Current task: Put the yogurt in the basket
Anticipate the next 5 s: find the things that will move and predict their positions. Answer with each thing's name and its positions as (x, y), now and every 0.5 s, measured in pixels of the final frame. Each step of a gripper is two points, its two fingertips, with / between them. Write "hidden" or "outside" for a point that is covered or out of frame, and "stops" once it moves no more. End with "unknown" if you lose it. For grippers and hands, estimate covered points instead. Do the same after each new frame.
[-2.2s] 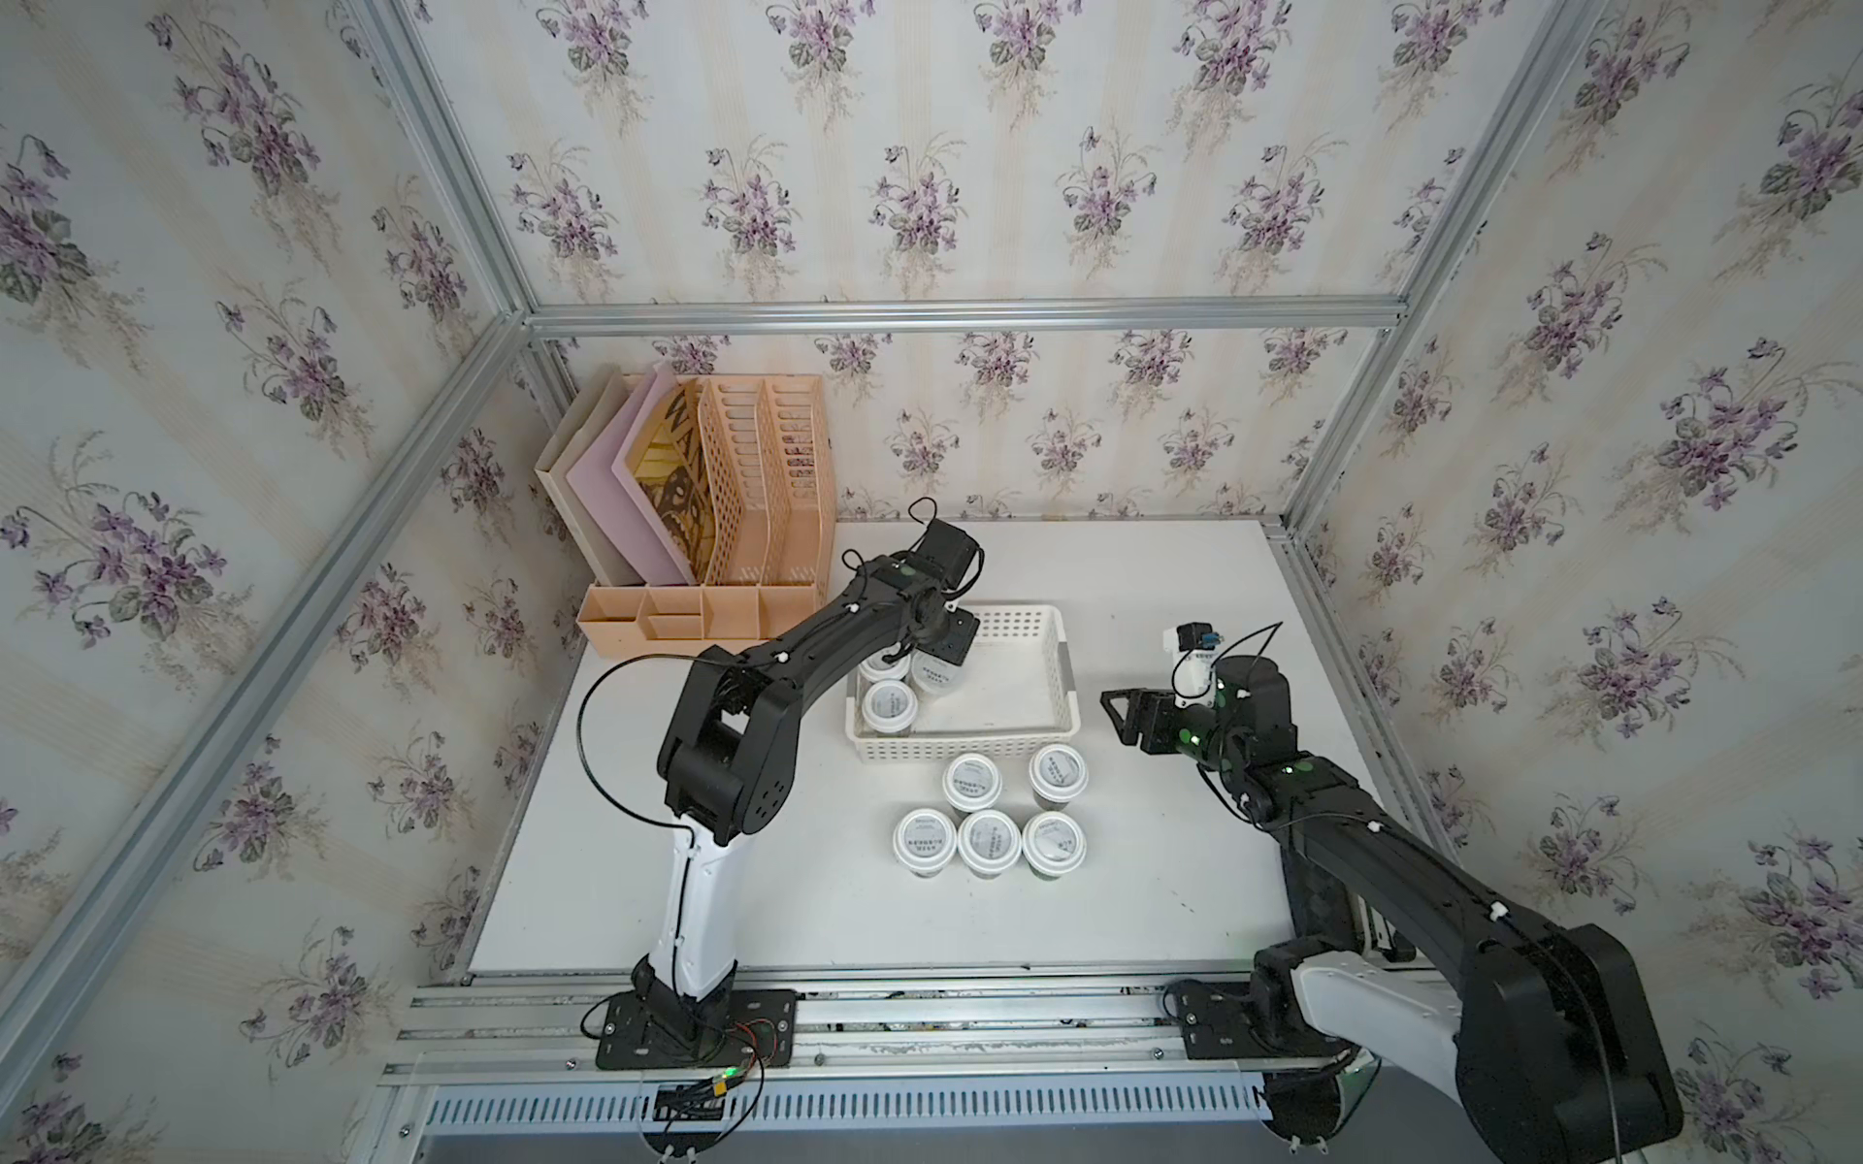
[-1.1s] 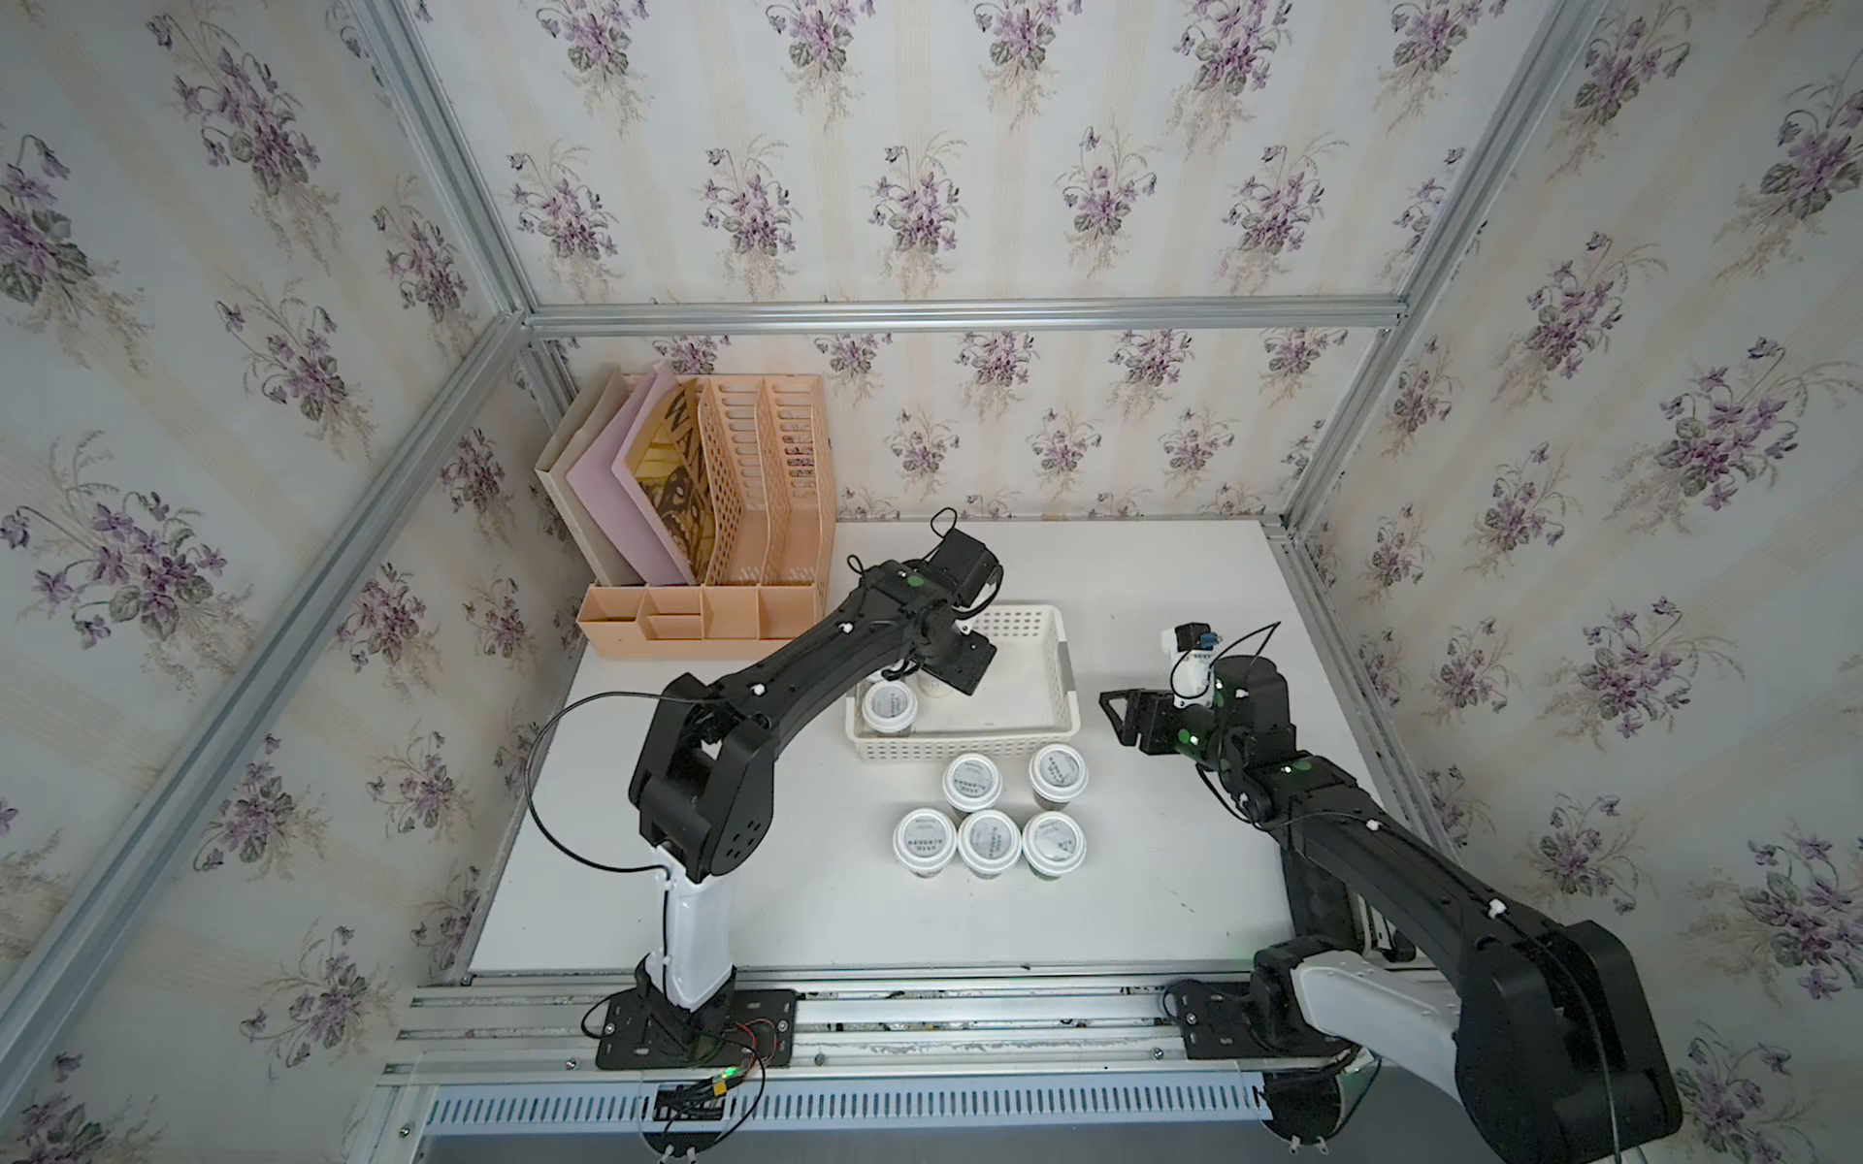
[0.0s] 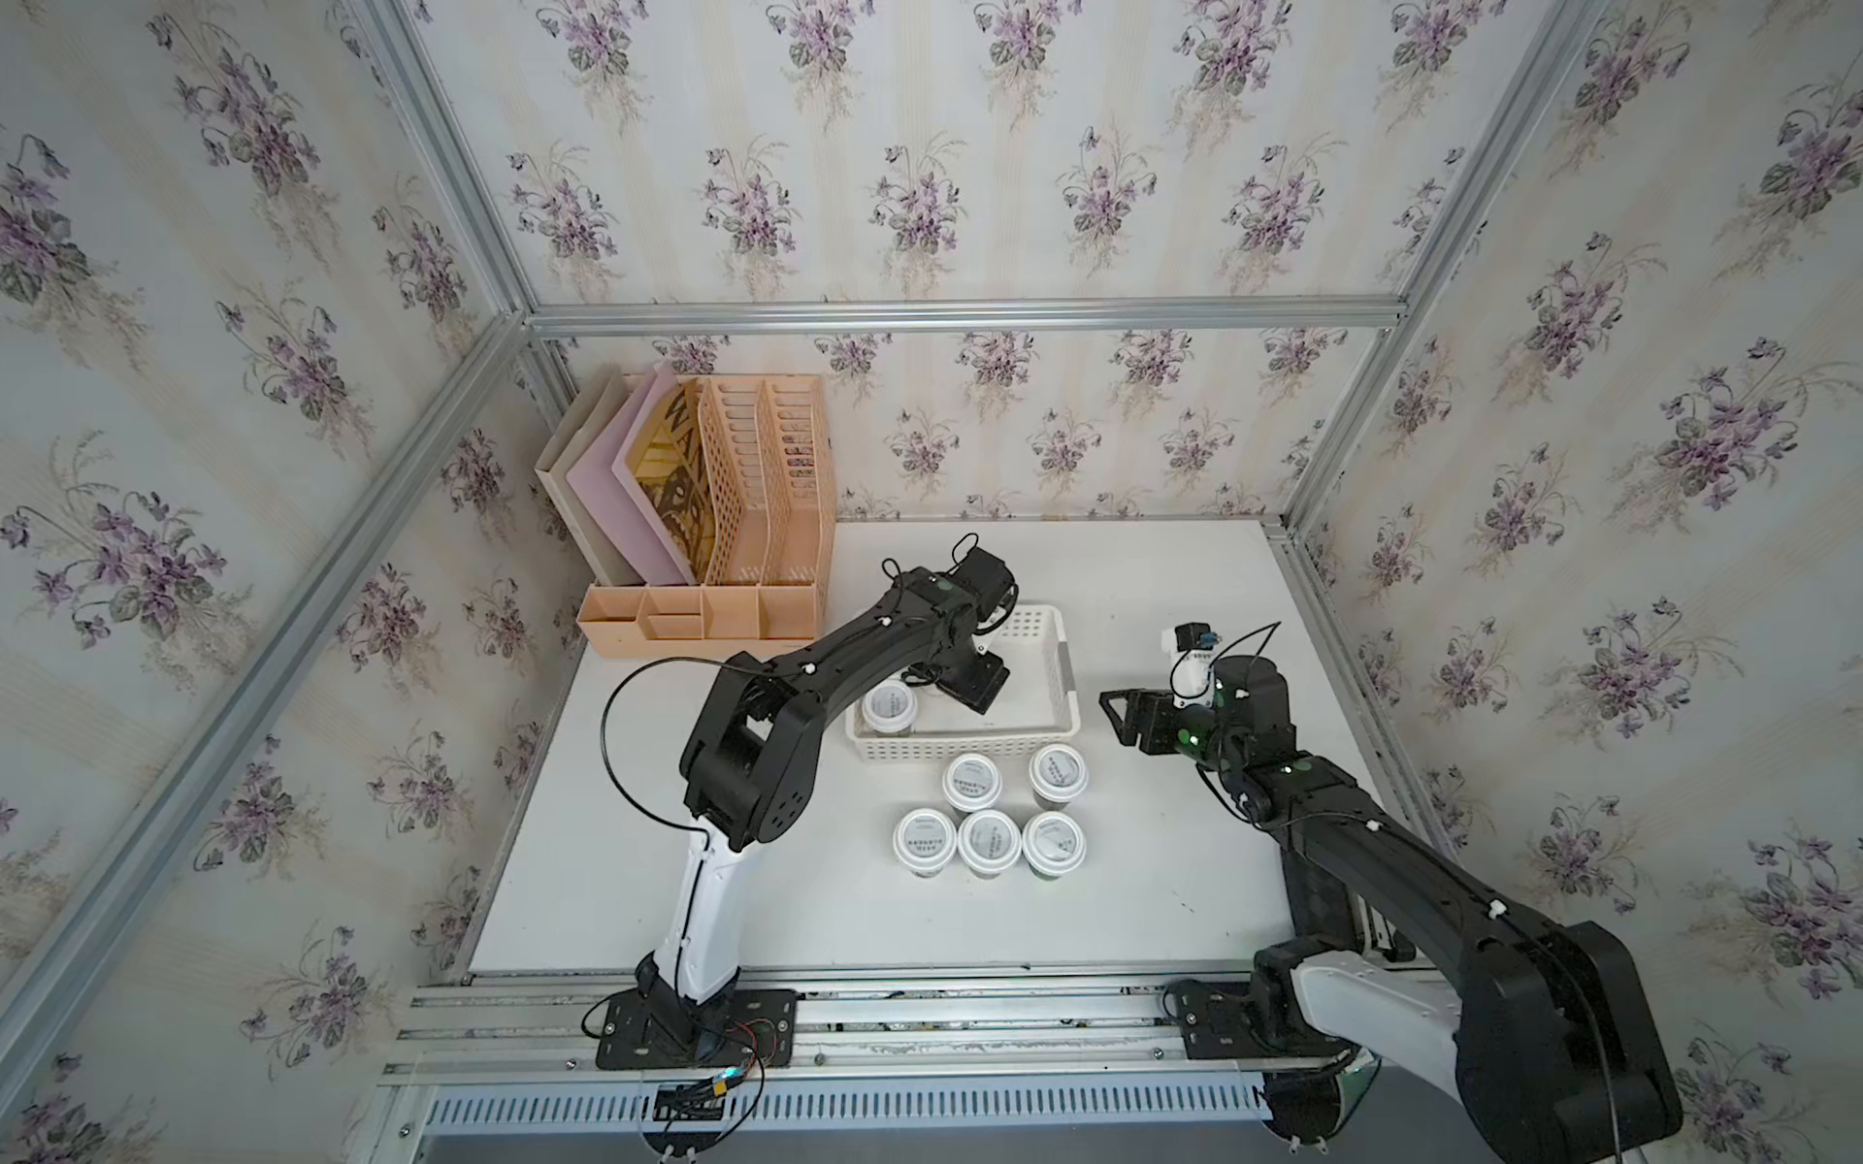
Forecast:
robot's left gripper: (947, 679)/(989, 702) (947, 671)/(988, 693) (952, 643)/(1000, 669) (889, 675)/(955, 710) (877, 740)/(945, 781) (880, 788)/(940, 828) (889, 799)/(946, 836) (894, 815)/(948, 851) (902, 825)/(955, 861) stops

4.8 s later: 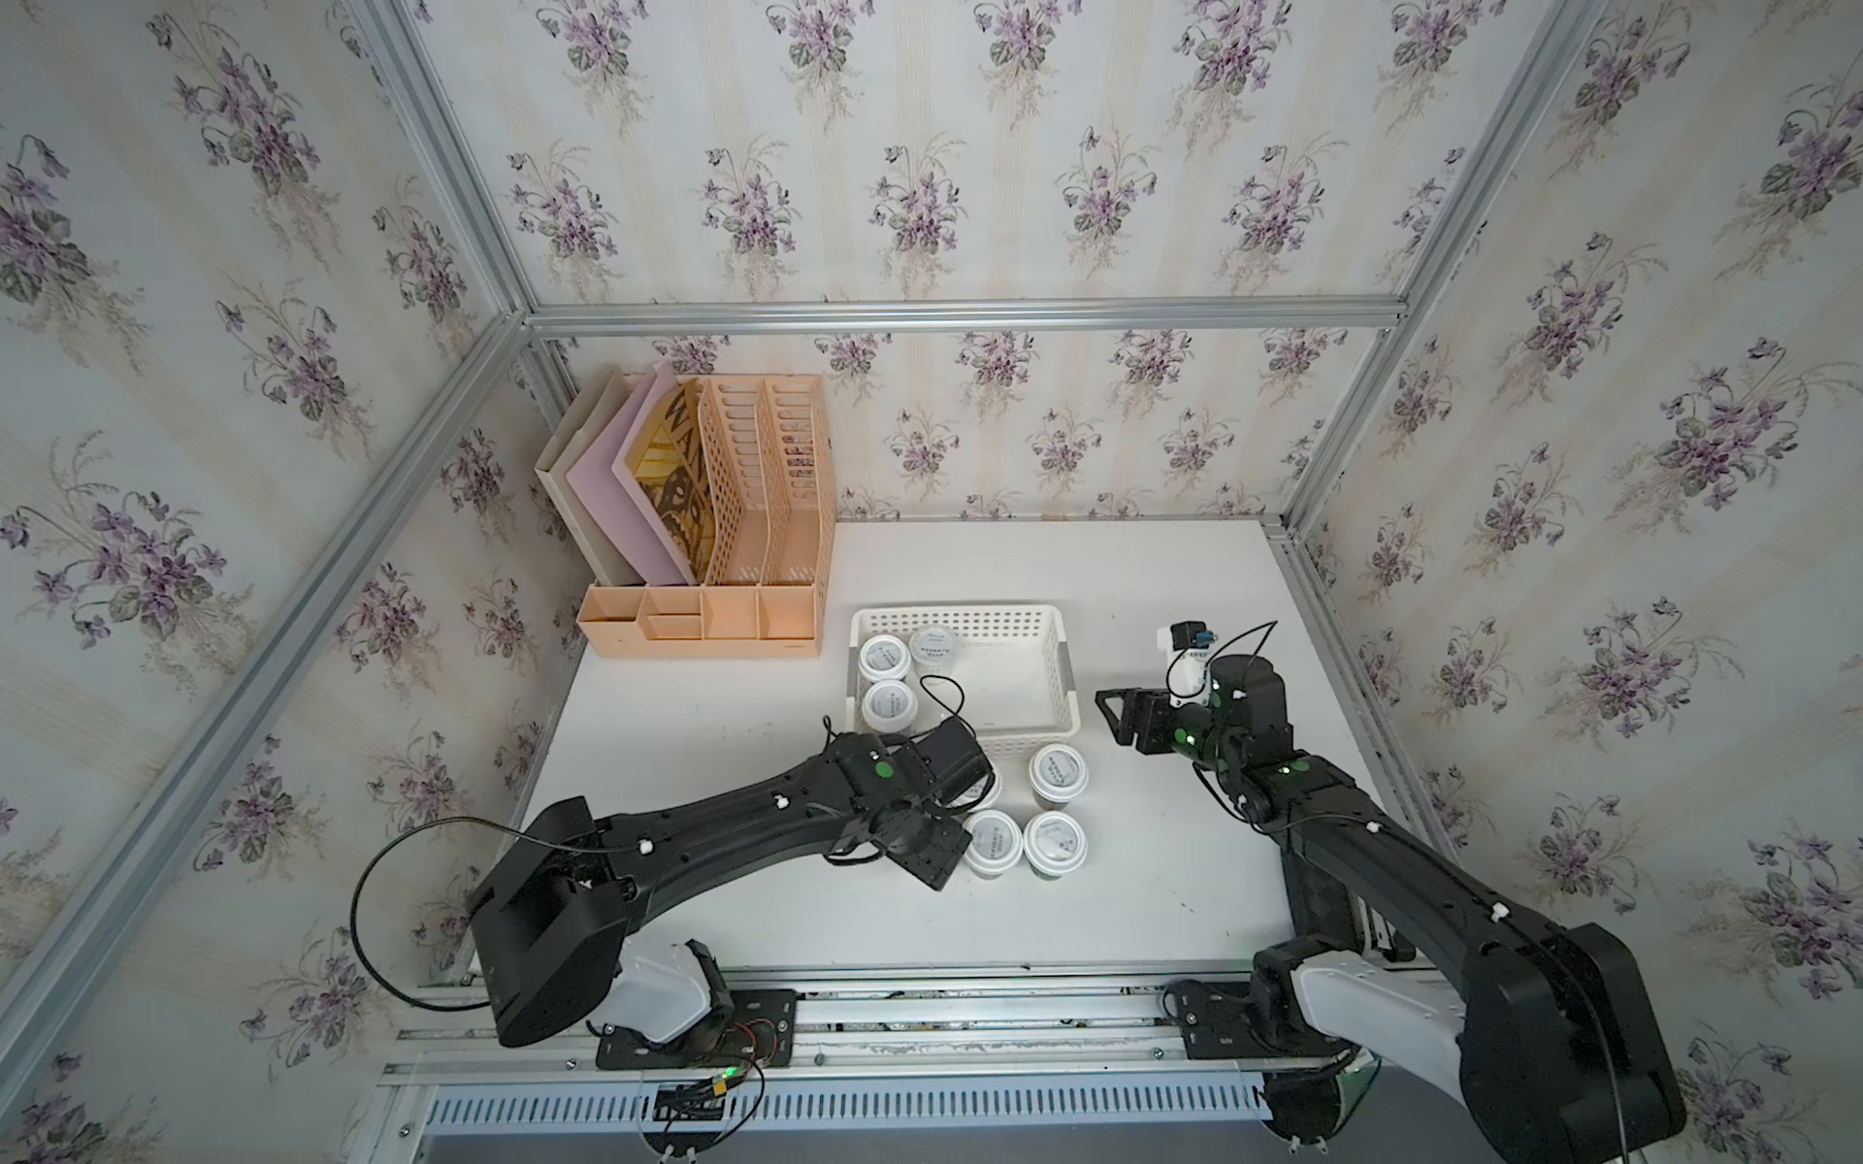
robot's left gripper: (898, 830)/(947, 863) (899, 830)/(945, 860) (889, 820)/(935, 851) (879, 804)/(925, 836) (900, 770)/(944, 804) (919, 718)/(962, 751) (937, 673)/(977, 704) (935, 662)/(973, 691) (921, 671)/(959, 697) stops

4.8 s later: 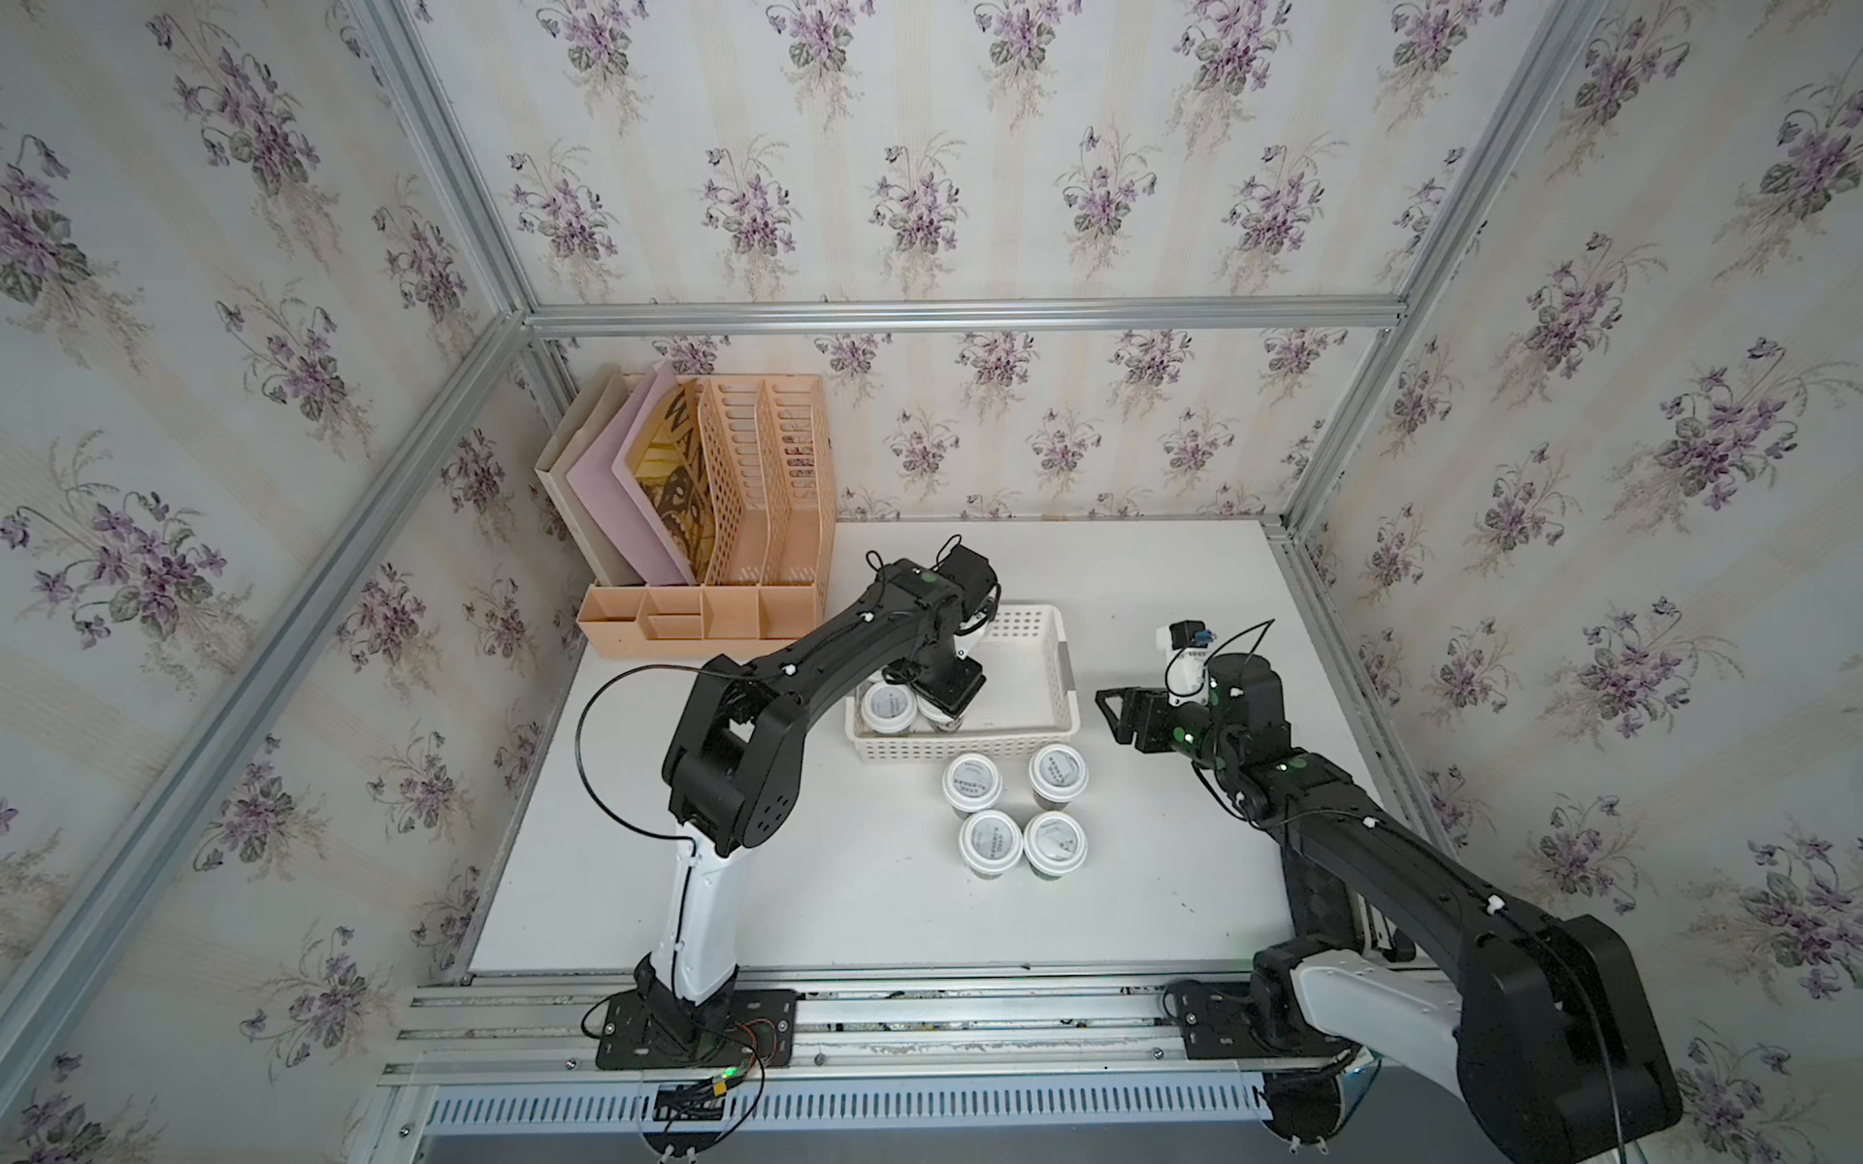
robot's left gripper: (923, 686)/(960, 711) (923, 685)/(960, 710) (919, 666)/(965, 696) (928, 655)/(970, 682) (949, 662)/(993, 689) (943, 669)/(985, 696) (936, 680)/(978, 707) (942, 647)/(988, 674) (871, 645)/(937, 662) (830, 676)/(898, 681) (798, 686)/(868, 683)
robot's right gripper: (1097, 696)/(1142, 695) (1097, 696)/(1142, 695) (1097, 696)/(1142, 695) (1097, 696)/(1142, 695) (1097, 696)/(1142, 695) (1097, 696)/(1142, 695) (1097, 696)/(1142, 695) (1098, 695)/(1143, 694) (1062, 703)/(1115, 692) (989, 739)/(1045, 716) (956, 743)/(1021, 712)

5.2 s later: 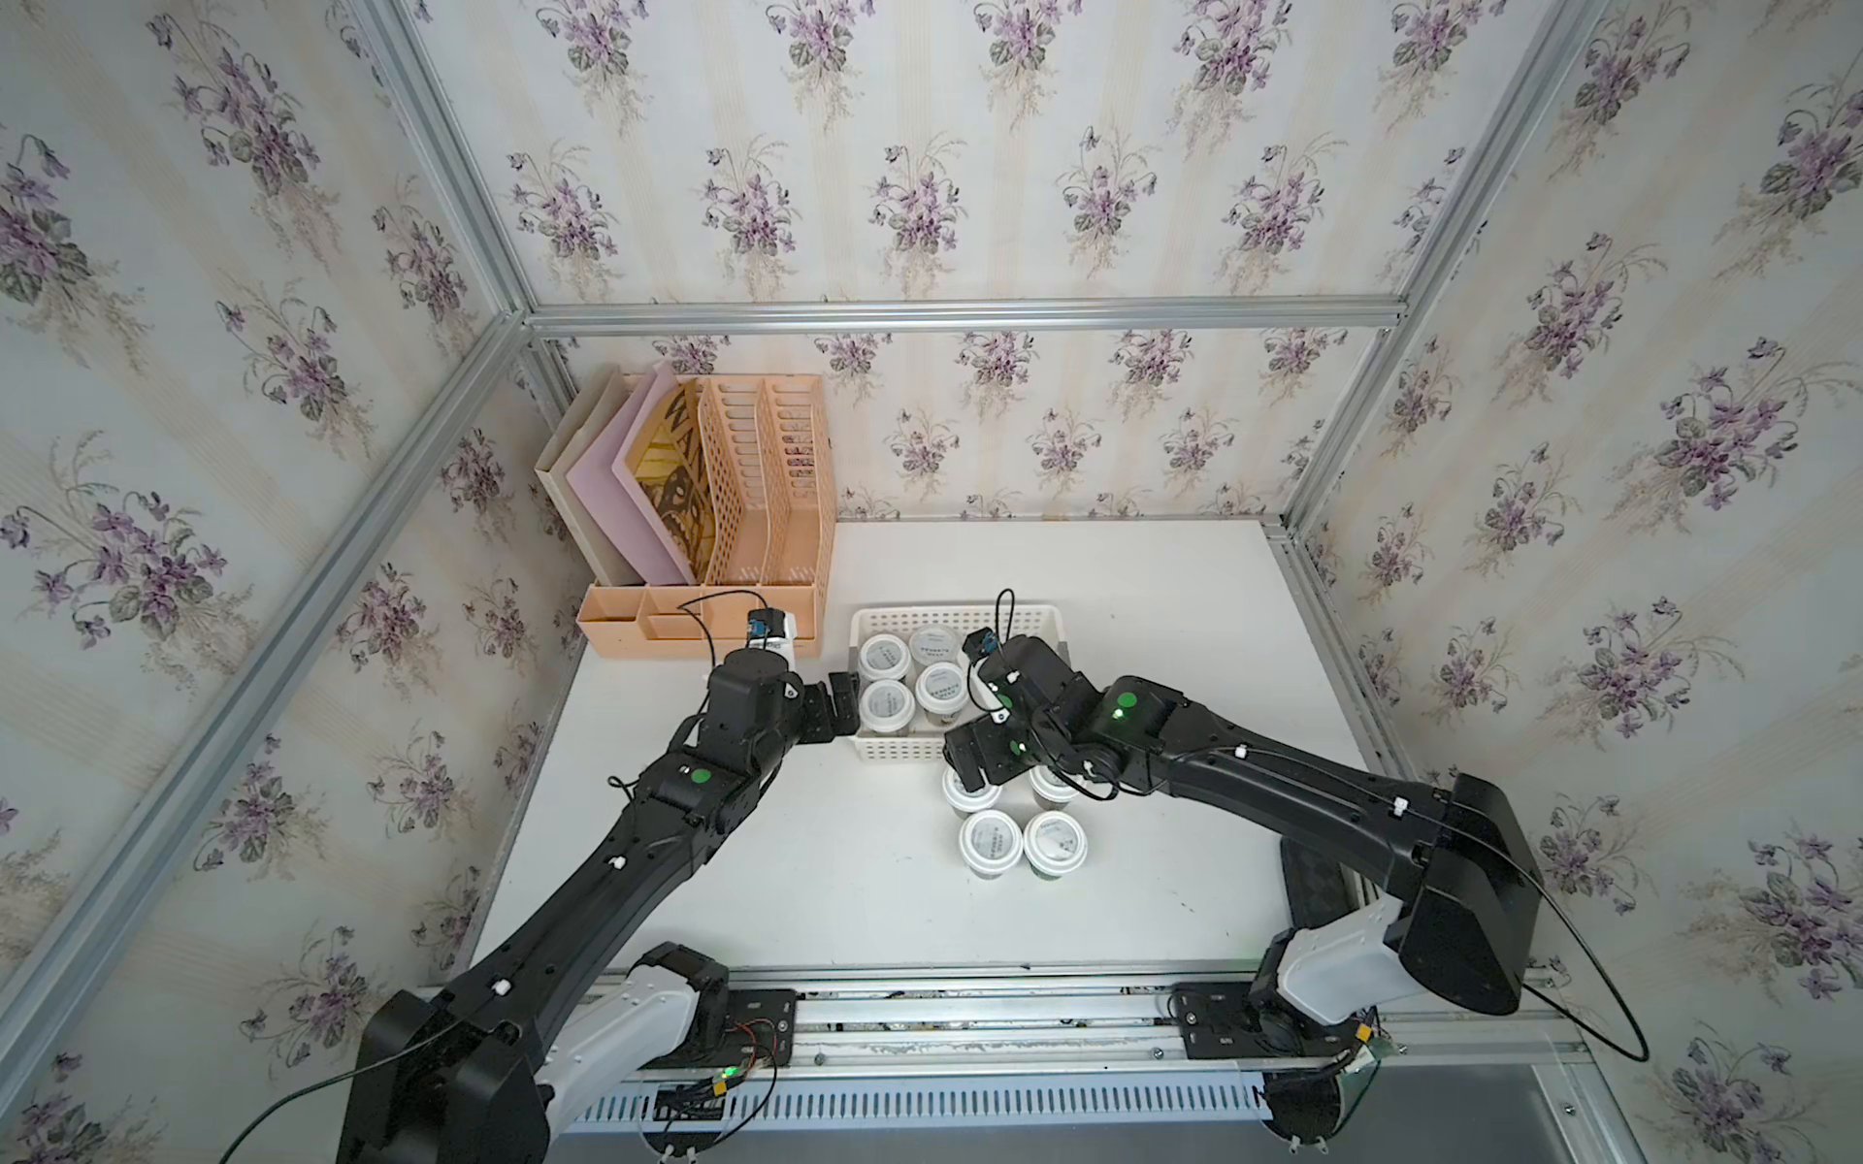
yogurt cup with white lid: (972, 783) (972, 783) hidden hidden hidden hidden (934, 797) (917, 765) (920, 826) (885, 828) (858, 815)
robot's left gripper: (788, 684)/(857, 679) (773, 686)/(842, 677) (781, 686)/(849, 677) (784, 688)/(851, 679) (785, 689)/(852, 680) (786, 689)/(853, 680) (781, 691)/(848, 682) (747, 696)/(817, 681) (745, 699)/(815, 684) (751, 695)/(821, 680) (736, 704)/(806, 687)
robot's right gripper: (948, 752)/(1012, 720) (937, 763)/(991, 734) (944, 790)/(1000, 758) (949, 793)/(999, 763) (948, 792)/(997, 763) (943, 789)/(986, 763) (915, 800)/(956, 769) (901, 771)/(944, 737) (933, 712)/(985, 678) (943, 775)/(993, 736) (884, 831)/(939, 774)

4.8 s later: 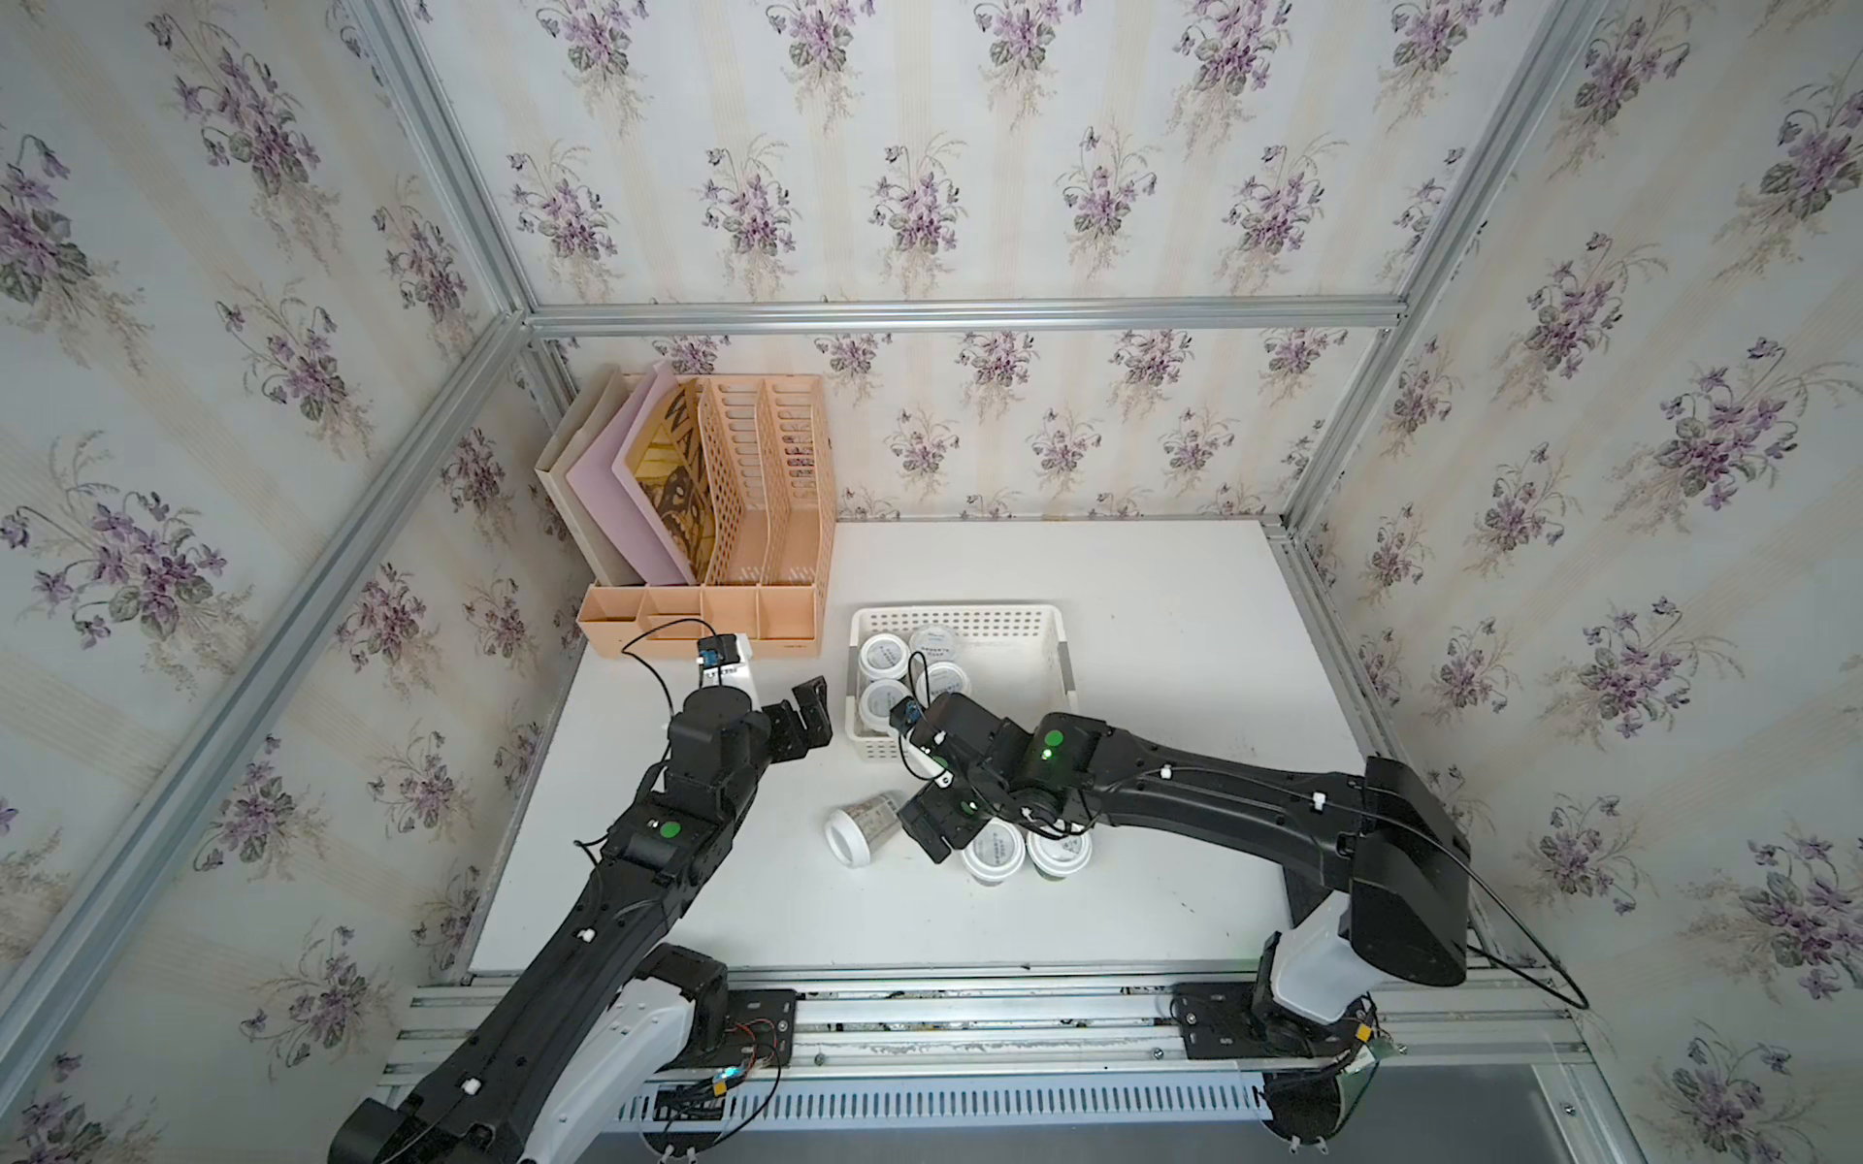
yogurt cup with white lid: (865, 829) (847, 794) (845, 784) stops
robot's left gripper: (752, 697)/(822, 682) (727, 716)/(796, 697) (760, 770)/(826, 758) (773, 779)/(836, 766) (784, 774)/(843, 759) (765, 768)/(827, 751) (764, 766)/(825, 747) (790, 773)/(843, 756) (767, 798)/(815, 775) (788, 793)/(829, 767) (794, 781)/(832, 754)
robot's right gripper: (908, 828)/(961, 774) (866, 827)/(921, 774) (869, 819)/(927, 771) (885, 814)/(943, 770) (847, 823)/(902, 783) (828, 813)/(886, 779) (814, 817)/(880, 792) (839, 805)/(904, 784) (905, 750)/(967, 727) (950, 749)/(1010, 725) (950, 754)/(1009, 730)

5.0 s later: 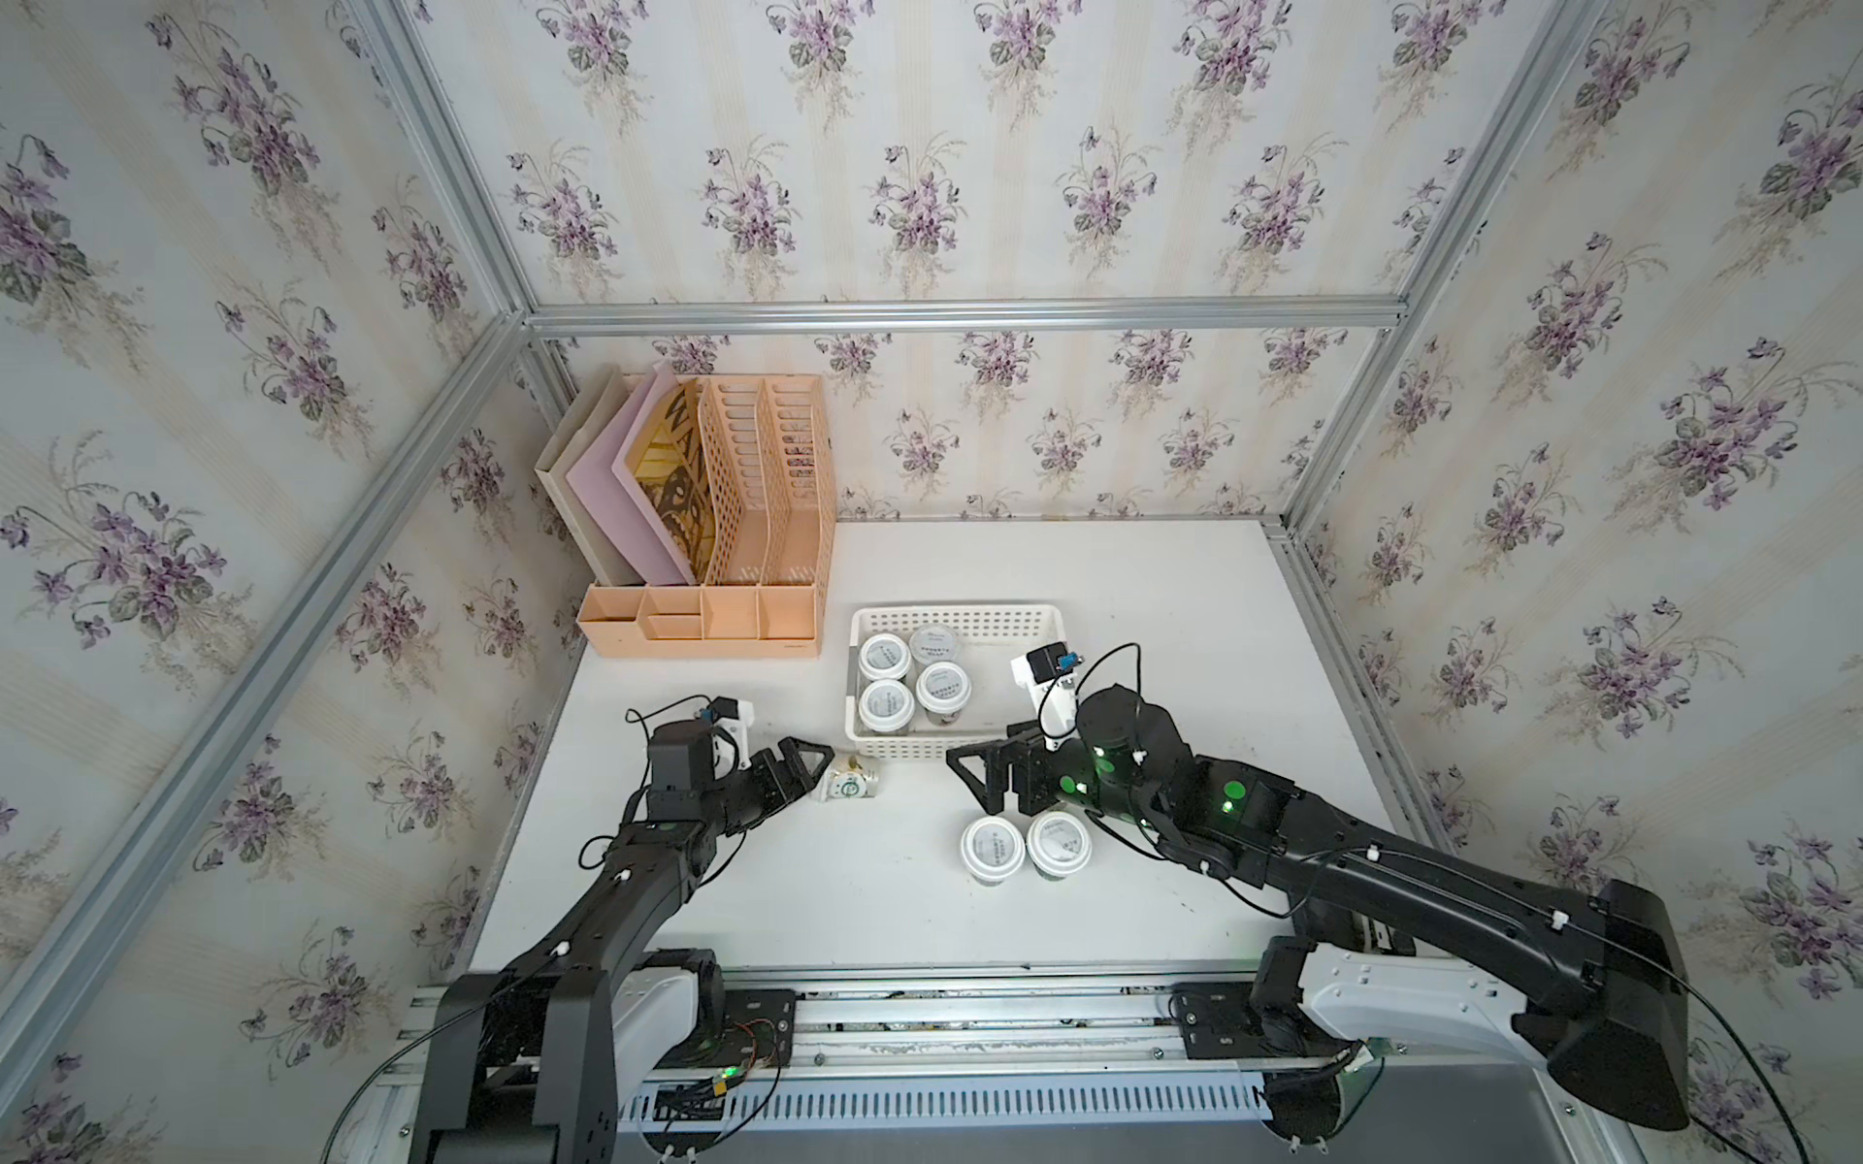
robot's left gripper: (794, 781)/(832, 754) (795, 770)/(833, 746) (743, 745)/(791, 719) (756, 758)/(801, 732) (785, 757)/(823, 736) (800, 762)/(838, 739) (813, 748)/(853, 728) (793, 745)/(841, 726) (792, 755)/(839, 735) (808, 751)/(851, 733) (809, 747)/(851, 730)
robot's right gripper: (950, 754)/(1009, 730) (924, 770)/(983, 746) (830, 788)/(894, 765) (818, 808)/(887, 793) (819, 801)/(886, 790) (825, 786)/(888, 778) (817, 785)/(876, 776) (813, 786)/(871, 777) (817, 789)/(883, 776) (803, 792)/(871, 780) (805, 780)/(873, 771)

